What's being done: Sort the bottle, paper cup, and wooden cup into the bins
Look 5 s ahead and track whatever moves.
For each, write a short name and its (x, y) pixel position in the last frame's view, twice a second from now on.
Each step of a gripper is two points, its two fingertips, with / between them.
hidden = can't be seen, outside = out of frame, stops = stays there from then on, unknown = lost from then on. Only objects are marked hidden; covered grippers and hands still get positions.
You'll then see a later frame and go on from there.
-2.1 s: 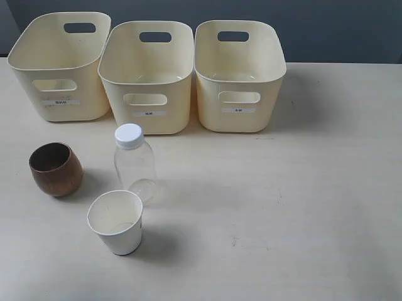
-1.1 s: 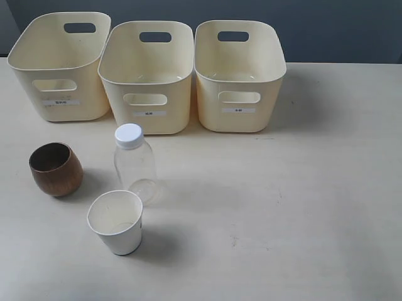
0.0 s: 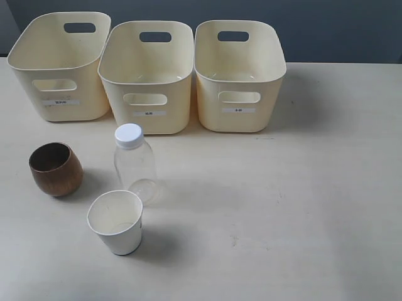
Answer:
clear plastic bottle with white cap: (136, 164) (136, 164) (136, 164) (136, 164) (136, 164) (136, 164) (136, 164) (138, 161) (130, 134) (85, 58) (59, 27)
robot's right gripper: outside outside (199, 65)/(199, 65) (97, 132)/(138, 78) (99, 148)/(134, 105) (101, 157)/(134, 116) (104, 153)/(132, 120) (108, 151)/(135, 118) (116, 146)/(131, 124) (46, 7)/outside outside

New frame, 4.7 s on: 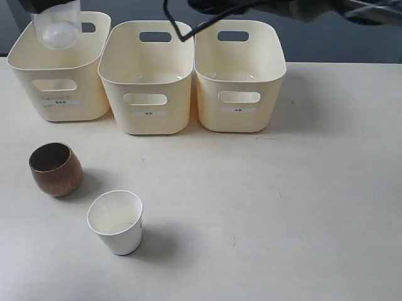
clear plastic bottle with white cap: (55, 15) (62, 35) (64, 50) (66, 66) (66, 80) (59, 88) stops
robot's right gripper: outside (32, 4)/outside (44, 20)/(66, 5) (43, 20)/(68, 5) (38, 23)/(63, 6) outside (6, 0)/outside (94, 113)/(101, 85) (79, 224)/(88, 179) (97, 255)/(105, 213) (112, 210)/(112, 208)

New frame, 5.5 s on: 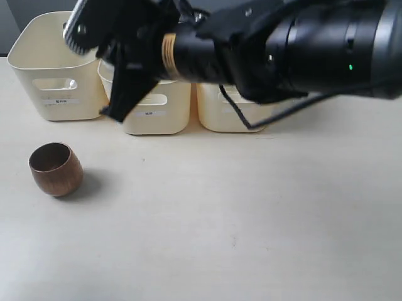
white paper cup: hidden (143, 26) (151, 53) (136, 88) (133, 95) stops
brown wooden cup: (56, 169) (56, 169) (56, 169) (56, 169) (56, 169) (56, 169) (56, 169) (56, 169) (56, 168) (57, 165) (48, 96)
robot's right gripper: (104, 57)/(105, 55) (126, 21)/(127, 19) (138, 57)/(139, 56) (129, 63)/(142, 53) (118, 66)/(129, 55) (13, 106)/(26, 74) (30, 172)/(37, 141) (22, 185)/(28, 152) (32, 192)/(38, 161) (48, 190)/(51, 177) (29, 142)/(31, 137)

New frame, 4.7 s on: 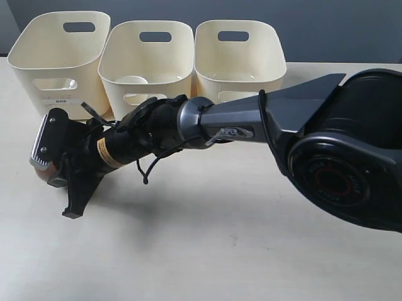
brown wooden cup: (58, 164) (41, 50) (188, 8) (242, 6) (229, 53) (229, 53) (242, 86) (234, 85) (231, 84) stops
robot's right gripper: (50, 184)/(51, 180) (37, 68)/(40, 64) (182, 16)/(186, 13) (227, 12)/(231, 10) (216, 57)/(219, 56) (216, 57)/(219, 56) (214, 47)/(225, 43) (282, 20)/(282, 20) (382, 18)/(383, 18) outside outside

